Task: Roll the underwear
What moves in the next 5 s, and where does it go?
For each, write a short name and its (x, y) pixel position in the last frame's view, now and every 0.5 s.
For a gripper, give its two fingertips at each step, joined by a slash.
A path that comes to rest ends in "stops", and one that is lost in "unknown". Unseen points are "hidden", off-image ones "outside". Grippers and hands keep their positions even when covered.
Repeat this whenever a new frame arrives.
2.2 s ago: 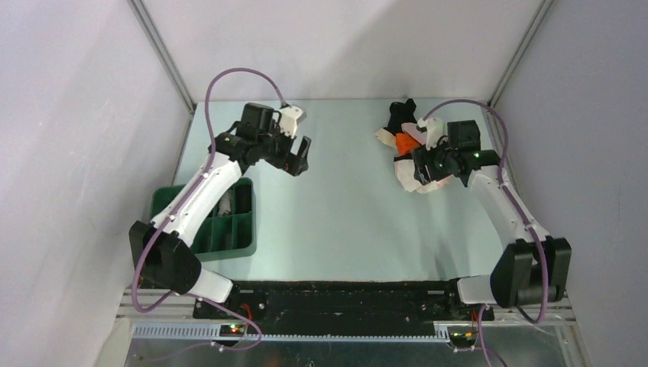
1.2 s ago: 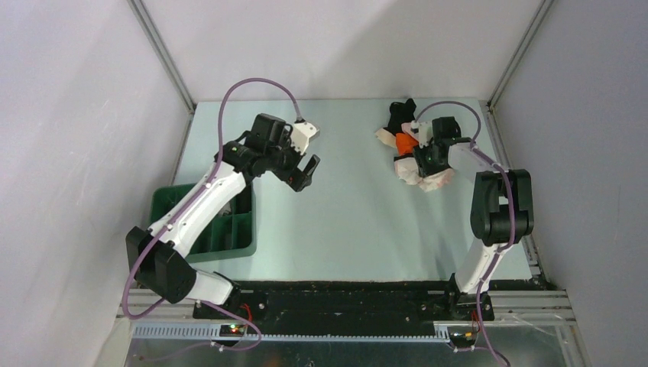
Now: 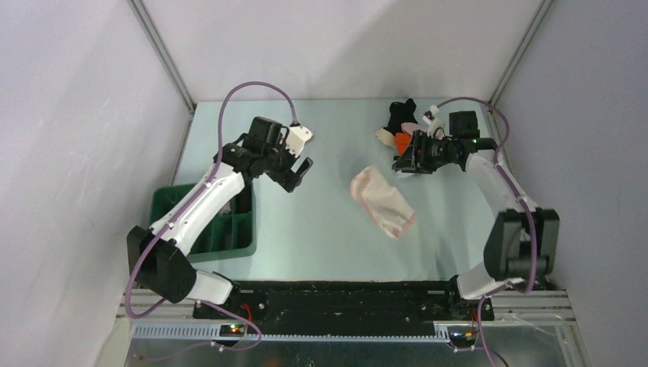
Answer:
white underwear with pink trim: (383, 202) (383, 212) (383, 212) (383, 212) (383, 212) (383, 212) (383, 212) (383, 212) (384, 213) (376, 199) (359, 176)
robot's left gripper: (280, 163)/(300, 182) (308, 163)/(322, 185) (387, 206)/(384, 224) (404, 220)/(400, 236) (398, 231)/(393, 245) (407, 230)/(400, 247) (406, 235)/(401, 245) (408, 231)/(405, 238) (404, 231)/(404, 231) (381, 154)/(381, 154) (343, 133)/(343, 133)
robot's right gripper: (393, 167)/(401, 169) (415, 185)/(428, 188) (447, 174)/(460, 183) (447, 171)/(457, 182) (444, 173)/(453, 184) (442, 175)/(450, 187) (441, 176)/(449, 188) (440, 177)/(448, 189) (440, 179)/(448, 189) (422, 194)/(436, 202) (385, 203)/(399, 202)

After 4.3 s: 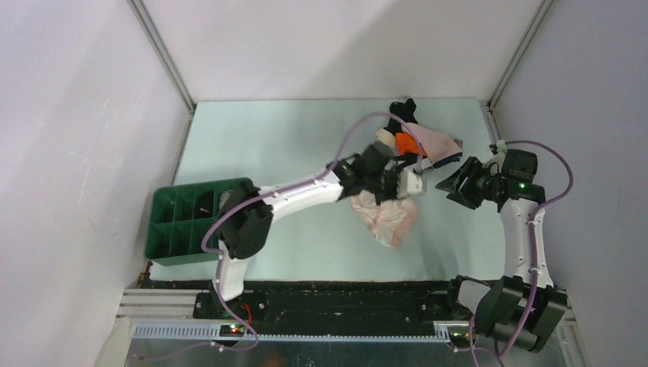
white underwear with pink trim: (385, 214) (365, 182) (353, 170) (353, 169) (352, 170) (352, 170) (351, 140) (349, 175) (347, 221) (347, 229) (348, 222)
robot's left gripper: (403, 198)/(403, 198) (361, 141)/(361, 141) (344, 139)/(344, 139) (339, 144)/(339, 144) (340, 146)/(340, 146) (340, 147)/(340, 147) (314, 119)/(314, 119) (307, 137)/(307, 137) (305, 195)/(305, 195) (308, 193)/(308, 193) (317, 177)/(317, 177)
robot's right gripper: (437, 186)/(447, 195) (408, 201)/(424, 208) (387, 190)/(399, 189) (385, 168)/(392, 169) (391, 173)/(397, 175) (389, 171)/(389, 171) (397, 129)/(397, 129) (395, 148)/(395, 148) (395, 208)/(395, 208) (392, 211)/(392, 211) (392, 188)/(392, 188)

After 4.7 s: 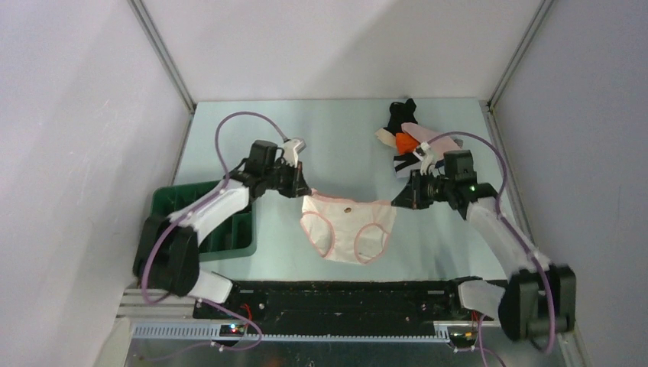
white underwear with pink trim: (347, 228) (348, 218) (350, 209) stops
robot's left gripper: (311, 191)/(311, 191) (318, 174)/(318, 174) (307, 170)/(314, 171) (301, 173)/(309, 173) (315, 188)/(315, 188) (307, 178)/(309, 178) (322, 189)/(322, 189) (306, 195)/(306, 195) (312, 204)/(312, 204) (293, 169)/(303, 172) (306, 183)/(311, 184)
robot's right gripper: (392, 203)/(392, 203) (392, 179)/(392, 179) (391, 174)/(392, 174) (377, 172)/(379, 171) (388, 190)/(388, 190) (393, 196)/(393, 196) (393, 196)/(393, 196) (392, 196)/(392, 196) (391, 193)/(391, 193) (389, 171)/(391, 169) (374, 156)/(388, 147)

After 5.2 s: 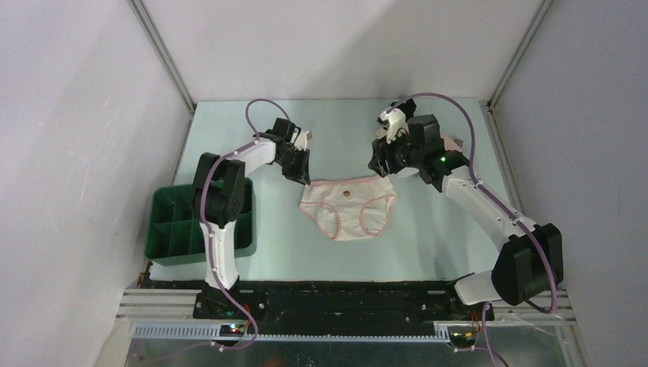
white underwear with pink trim: (349, 207) (348, 207) (347, 207) (346, 207) (344, 207) (336, 206) (337, 203) (345, 200) (352, 199) stops
robot's left gripper: (306, 183)/(309, 183) (305, 185)/(305, 185) (300, 188)/(300, 188) (300, 188)/(300, 188) (300, 188)/(300, 188) (294, 187)/(294, 187) (301, 170)/(301, 170) (334, 159)/(334, 159) (349, 153)/(349, 153) (354, 162)/(354, 162) (366, 163)/(366, 163)
robot's right gripper: (369, 165)/(380, 157) (312, 210)/(314, 201) (293, 211)/(295, 203) (295, 217)/(297, 210) (292, 216)/(294, 211) (290, 211)/(290, 211) (296, 197)/(296, 197) (326, 188)/(326, 188) (352, 183)/(352, 183) (365, 187)/(365, 187) (372, 193)/(372, 193)

